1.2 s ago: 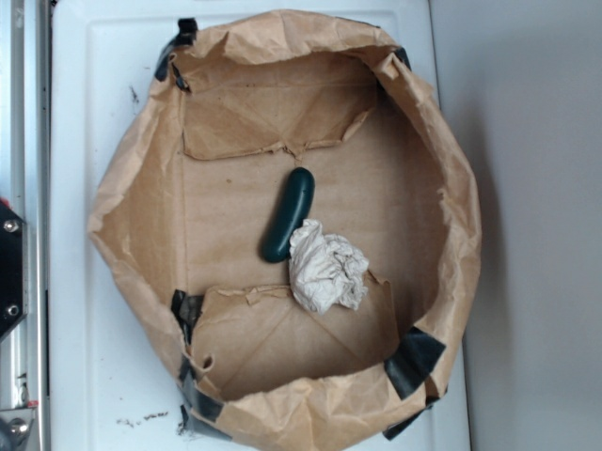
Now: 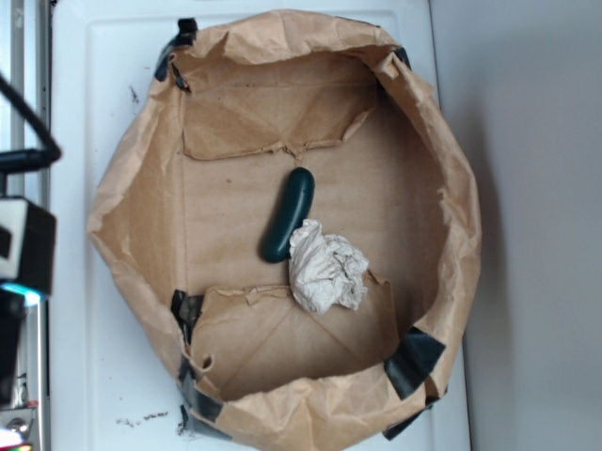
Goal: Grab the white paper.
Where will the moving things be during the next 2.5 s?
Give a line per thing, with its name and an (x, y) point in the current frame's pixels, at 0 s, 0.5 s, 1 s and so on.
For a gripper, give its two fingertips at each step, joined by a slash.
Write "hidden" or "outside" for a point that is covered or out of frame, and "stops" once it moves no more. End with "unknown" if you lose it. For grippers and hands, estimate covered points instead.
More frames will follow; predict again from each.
black robot gripper: outside (146, 258)/(230, 256) (254, 209)/(329, 207) (273, 228)/(343, 231) (293, 248)/(356, 255) (309, 263)/(367, 274)

